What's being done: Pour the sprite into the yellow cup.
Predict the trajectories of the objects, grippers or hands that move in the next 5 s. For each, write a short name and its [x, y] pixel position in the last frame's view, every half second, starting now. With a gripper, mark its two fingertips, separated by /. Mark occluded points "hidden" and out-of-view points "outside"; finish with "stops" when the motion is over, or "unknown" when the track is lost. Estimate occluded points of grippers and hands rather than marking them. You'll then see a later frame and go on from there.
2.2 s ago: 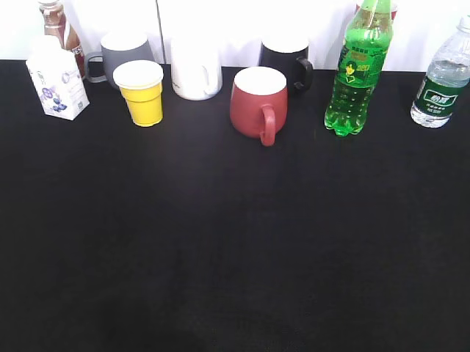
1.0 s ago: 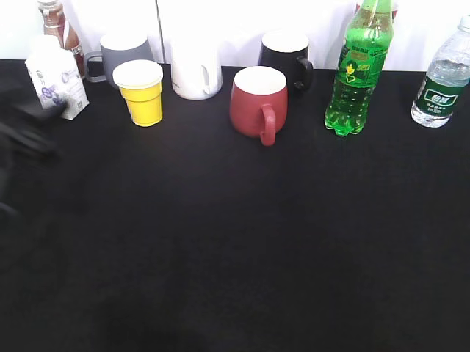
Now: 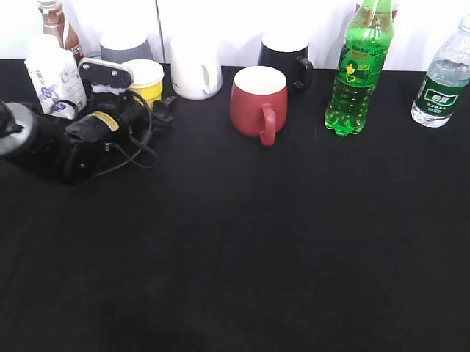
yellow paper cup: [140, 93] [140, 87] [153, 105] [156, 109] [156, 109] [156, 109] [169, 119] [190, 135] [195, 140] [182, 149] [184, 153]
green Sprite bottle: [360, 65] [360, 65] [360, 65] [360, 65] [360, 65] [360, 65] [353, 59] [336, 54] [300, 86] [300, 85] [301, 83]
robot's left gripper: [140, 98]/[172, 104] [143, 85]/[166, 89] [163, 98]/[183, 115] [169, 104]/[188, 122] [169, 104]/[188, 122] [169, 104]/[188, 122] [169, 104]/[188, 122] [213, 132]/[228, 155] [208, 132]/[223, 153] [199, 145]/[213, 168] [200, 148]/[214, 172]
robot's right gripper: outside outside outside [452, 97]/outside [345, 89]/[392, 89] [334, 83]/[378, 86] [336, 81]/[365, 81] [298, 89]/[328, 69] [303, 108]/[322, 78] [311, 92]/[325, 60] [322, 83]/[332, 50]

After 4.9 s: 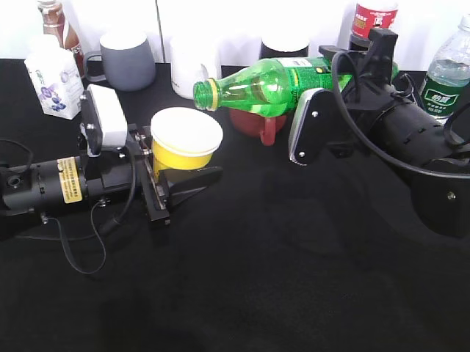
yellow paper cup: [184, 153] [184, 153] [182, 148] [144, 99] [127, 74] [138, 86] [138, 92] [138, 99] stops
green Sprite bottle: [301, 83] [303, 82] [310, 62] [345, 44] [348, 45] [355, 44] [373, 42] [392, 39] [377, 50] [361, 62] [353, 67]
robot's left gripper: [200, 148]/[214, 172] [200, 148]/[214, 172] [198, 145]/[212, 167] [141, 84]/[166, 94] [136, 77]/[159, 84] [141, 81]/[164, 88] [135, 100]/[165, 110] [75, 93]/[115, 105] [50, 105]/[93, 118] [49, 112]/[92, 125] outside
robot's right gripper: [321, 84]/[331, 51] [324, 78]/[332, 45] [319, 77]/[339, 45] [310, 73]/[342, 63] [316, 72]/[348, 64] [317, 69]/[349, 61] [317, 69]/[349, 61] [362, 52]/[396, 50] [331, 84]/[360, 84] [335, 113]/[376, 111] [455, 188]/outside

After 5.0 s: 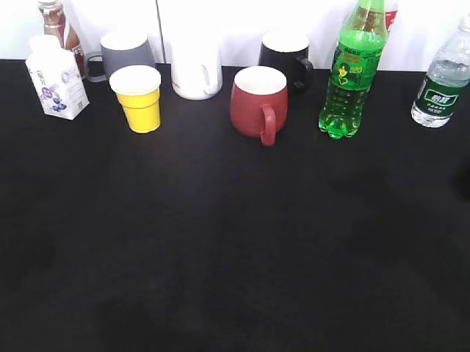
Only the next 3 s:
robot's right gripper: [455, 188]/outside outside stops

